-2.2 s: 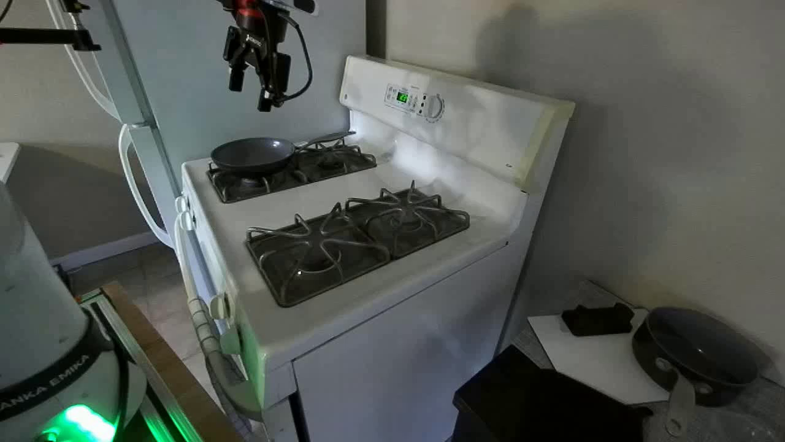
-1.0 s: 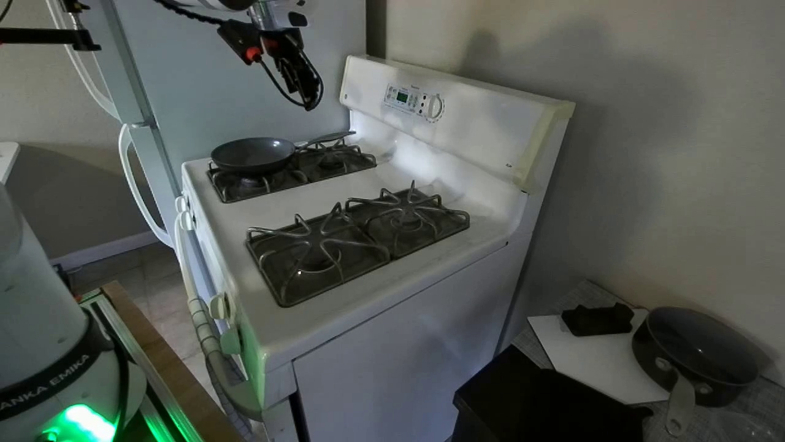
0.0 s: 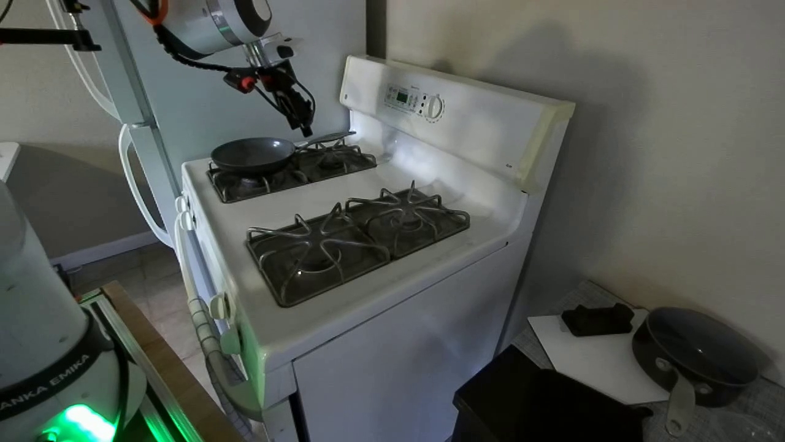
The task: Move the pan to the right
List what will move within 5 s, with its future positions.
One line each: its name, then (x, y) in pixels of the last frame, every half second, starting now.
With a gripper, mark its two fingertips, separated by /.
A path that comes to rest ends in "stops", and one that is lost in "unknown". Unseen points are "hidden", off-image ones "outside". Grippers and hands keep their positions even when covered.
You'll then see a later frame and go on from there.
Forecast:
gripper: (310, 136)/(298, 129) (315, 140)/(303, 133) (314, 146)/(302, 139) (311, 151)/(301, 143) (306, 155)/(299, 148) (306, 155)/(300, 150) (306, 154)/(303, 150) (308, 153)/(306, 150) (319, 156)/(317, 153) (321, 156)/(321, 154) (325, 156)/(324, 154)

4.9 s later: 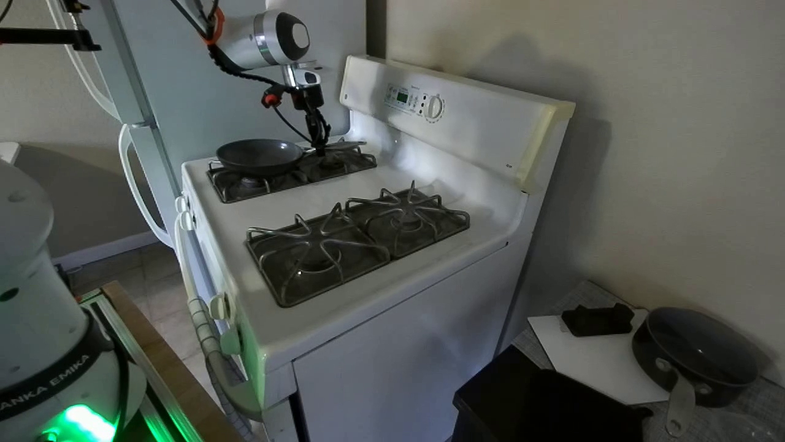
dark frying pan with metal handle: (269, 156) (271, 157) (275, 159) (279, 160) (281, 161) (280, 165) (279, 170) (280, 173) (279, 179) stops
gripper: (324, 156)/(323, 154) (327, 156)/(327, 154) (330, 156)/(331, 155) (334, 158)/(335, 156) (337, 162)/(338, 160) (338, 170)/(339, 168) (337, 174)/(338, 172) (338, 178)/(339, 176) (337, 187)/(339, 184) (335, 190)/(337, 188) (334, 194)/(336, 191)

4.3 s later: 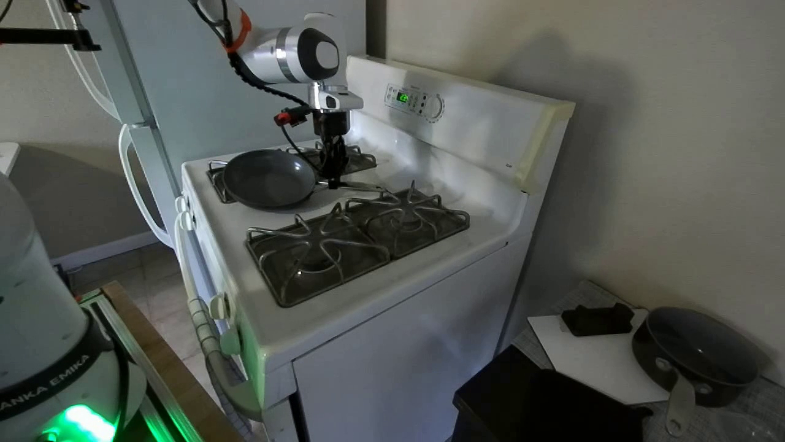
gripper: (336, 189)/(337, 187) (334, 192)/(335, 190) (334, 194)/(336, 192) (336, 193)/(338, 191) (339, 191)/(341, 188) (336, 193)/(340, 186) (331, 199)/(336, 187) (331, 206)/(334, 198) (333, 203)/(333, 202) stops

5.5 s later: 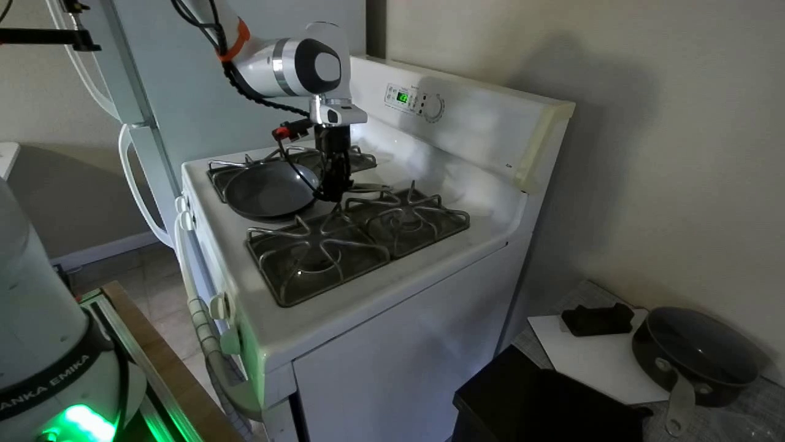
dark frying pan with metal handle: (281, 190) (281, 193) (286, 189) (288, 187) (291, 185) (294, 184) (296, 184) (298, 183) (297, 187) (297, 192) (300, 198)
gripper: (339, 205)/(339, 205) (336, 208)/(336, 208) (339, 205)/(339, 205) (341, 205)/(341, 205) (343, 206)/(343, 206) (345, 203)/(345, 203) (346, 203)/(346, 203) (349, 201)/(349, 201) (346, 199)/(346, 199) (350, 206)/(350, 206) (356, 212)/(356, 212)

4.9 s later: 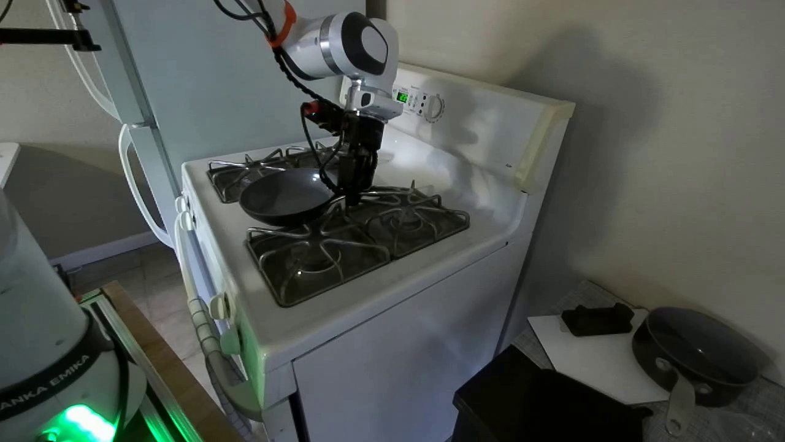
dark frying pan with metal handle: (299, 196) (303, 201) (308, 207) (312, 211) (317, 216) (320, 220) stops
gripper: (353, 210)/(353, 210) (363, 216)/(363, 216) (369, 224)/(369, 224) (379, 228)/(379, 228) (385, 234)/(385, 234) (389, 238)/(389, 238) (392, 239)/(393, 239) (394, 223)/(398, 223) (402, 197)/(404, 195) (378, 163)/(376, 152) (349, 152)/(338, 138)

